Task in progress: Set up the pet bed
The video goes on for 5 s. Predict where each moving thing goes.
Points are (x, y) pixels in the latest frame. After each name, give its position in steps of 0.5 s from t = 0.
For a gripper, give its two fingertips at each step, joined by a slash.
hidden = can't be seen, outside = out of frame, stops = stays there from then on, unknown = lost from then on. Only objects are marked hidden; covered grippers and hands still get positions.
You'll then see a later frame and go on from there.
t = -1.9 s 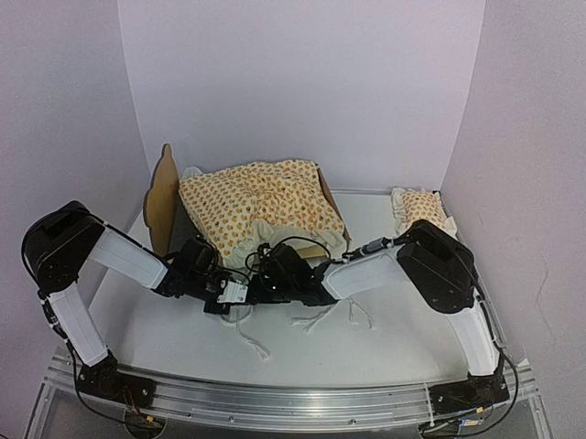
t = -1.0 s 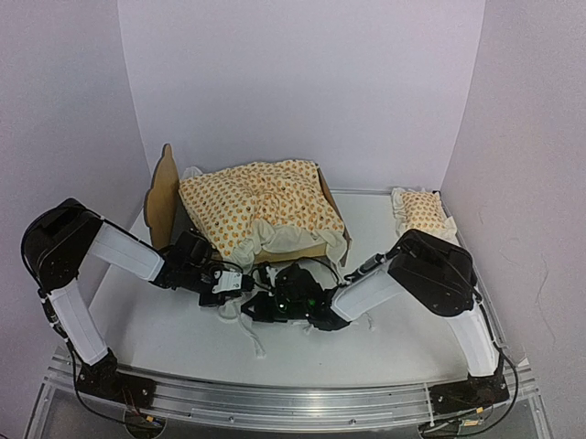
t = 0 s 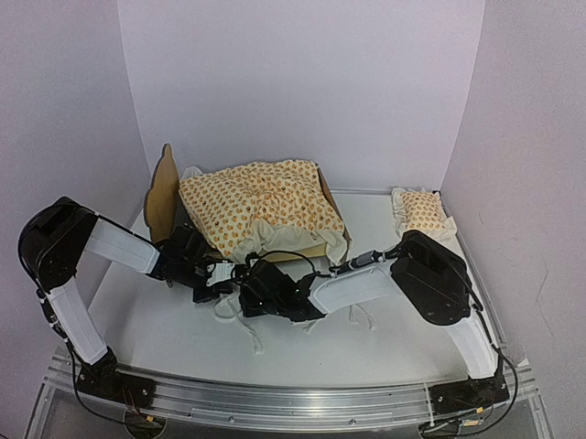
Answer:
robot's left gripper: (230, 290)/(230, 291) (228, 291)/(228, 291) (232, 289)/(232, 289) (244, 282)/(244, 282) (247, 284)/(247, 284) (249, 283)/(249, 283) (249, 283)/(249, 283) (249, 282)/(249, 282) (237, 281)/(237, 289) (233, 304)/(219, 327) (258, 334)/(237, 350)
robot's right gripper: (241, 300)/(253, 298) (247, 298)/(248, 298) (232, 277)/(232, 277) (231, 289)/(232, 289) (235, 308)/(244, 307) (232, 303)/(245, 300) (253, 299)/(263, 296) (244, 293)/(245, 293) (252, 294)/(252, 294) (248, 287)/(248, 287) (248, 290)/(248, 290)

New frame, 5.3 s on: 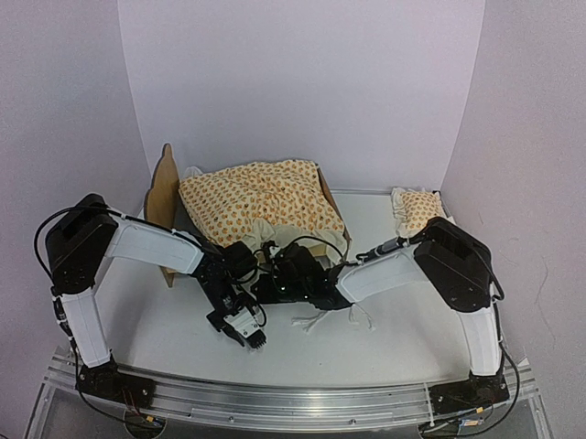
orange-patterned mattress cushion with white ruffle and ties: (262, 211) (259, 215) (255, 219) (252, 221) (251, 220) (251, 218) (251, 218) (252, 217) (254, 216) (249, 217) (247, 218)
robot's left gripper: (255, 336)/(243, 344) (208, 322)/(207, 323) (152, 339)/(152, 340) (135, 339)/(134, 339) (130, 338)/(129, 339) (156, 303)/(149, 318) (190, 232)/(193, 256) (191, 222)/(203, 248) (192, 235)/(192, 235) (166, 242)/(166, 242) (171, 208)/(169, 235)
robot's right gripper: (252, 290)/(253, 290) (234, 273)/(234, 273) (218, 206)/(219, 206) (229, 183)/(229, 183) (229, 191)/(230, 190) (183, 306)/(187, 301) (271, 240)/(294, 237) (319, 219)/(340, 221) (321, 223)/(340, 225) (327, 237)/(334, 238) (324, 217)/(340, 219)

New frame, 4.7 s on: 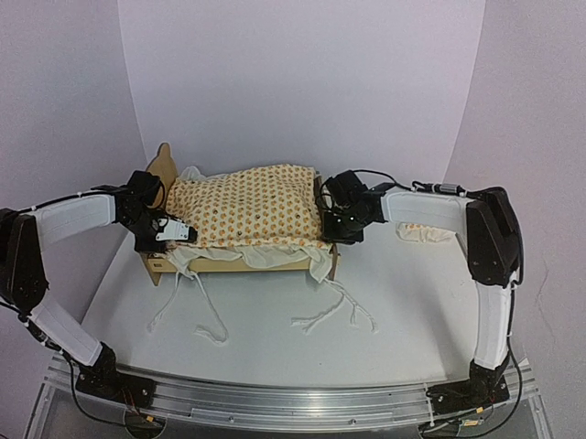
robot's left gripper: (164, 236)/(162, 250) (176, 201)/(173, 236) (193, 239)/(191, 265) (182, 242)/(182, 243) (169, 243)/(169, 243) (168, 254)/(161, 280) (209, 264)/(194, 299) (279, 300)/(265, 330) (308, 303)/(297, 331) (307, 326)/(303, 338) (296, 321)/(296, 321)
robot's right gripper: (325, 237)/(335, 238) (322, 217)/(343, 220) (311, 262)/(333, 263) (328, 263)/(329, 263) (332, 250)/(332, 250) (329, 254)/(341, 256) (357, 297)/(377, 299) (366, 316)/(368, 316) (338, 325)/(338, 325) (336, 327)/(347, 328) (332, 291)/(342, 292)

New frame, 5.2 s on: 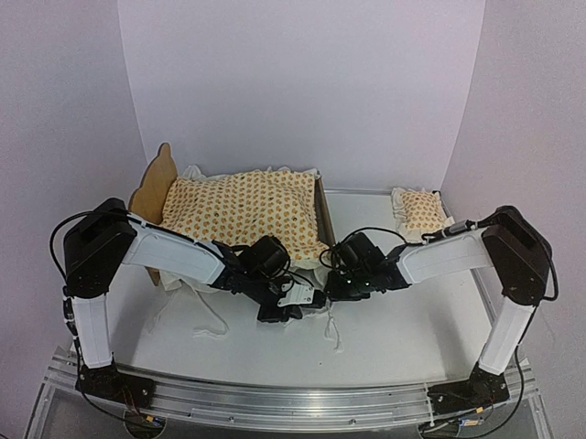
robot's left gripper: (300, 316)/(300, 316) (300, 314)/(300, 314) (302, 307)/(302, 308) (308, 296)/(308, 296) (321, 283)/(321, 283) (328, 300)/(328, 300) (326, 306)/(326, 307) (325, 301)/(325, 301) (315, 299)/(315, 299) (320, 294)/(320, 294) (330, 284)/(330, 284)
robot's right gripper: (326, 291)/(336, 291) (330, 290)/(338, 290) (330, 295)/(334, 295) (336, 290)/(336, 290) (326, 288)/(326, 288) (319, 306)/(321, 306) (326, 308)/(335, 307) (346, 292)/(357, 292) (334, 297)/(343, 297) (340, 297)/(340, 297) (334, 283)/(334, 283)

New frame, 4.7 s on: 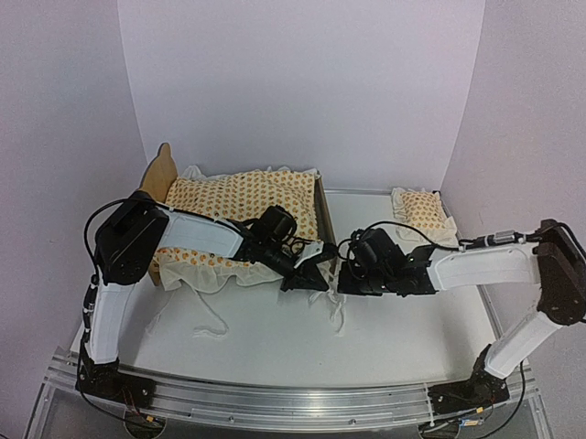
robot's left gripper: (326, 287)/(326, 288) (332, 286)/(332, 287) (336, 288)/(336, 288) (337, 292)/(337, 292) (337, 291)/(337, 291) (337, 292)/(337, 292) (337, 291)/(337, 291) (338, 292)/(338, 292) (338, 291)/(338, 292) (337, 289)/(337, 289) (324, 291)/(324, 297)
robot's right gripper: (340, 281)/(340, 281) (336, 294)/(336, 294) (326, 286)/(326, 286) (323, 293)/(324, 293) (317, 293)/(327, 296) (321, 290)/(335, 292) (343, 284)/(359, 288) (351, 302)/(363, 289) (337, 300)/(343, 291) (338, 295)/(338, 295) (343, 281)/(344, 281)

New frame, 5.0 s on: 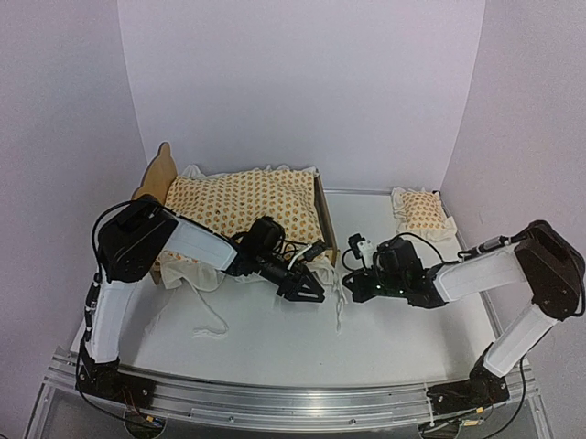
robot's left gripper: (323, 292)/(323, 299) (340, 297)/(322, 321) (336, 308)/(316, 320) (318, 313)/(314, 315) (314, 314)/(314, 314) (273, 313)/(273, 314) (258, 319)/(258, 319) (317, 290)/(312, 303) (322, 283)/(323, 296) (321, 276)/(331, 283) (324, 278)/(325, 279)
robot's right gripper: (343, 280)/(343, 280) (336, 280)/(336, 280) (326, 282)/(326, 282) (321, 285)/(321, 285) (320, 285)/(320, 285) (312, 278)/(312, 278) (336, 228)/(337, 228) (333, 233)/(333, 233) (330, 228)/(331, 228) (329, 229)/(330, 229) (325, 229)/(326, 230)

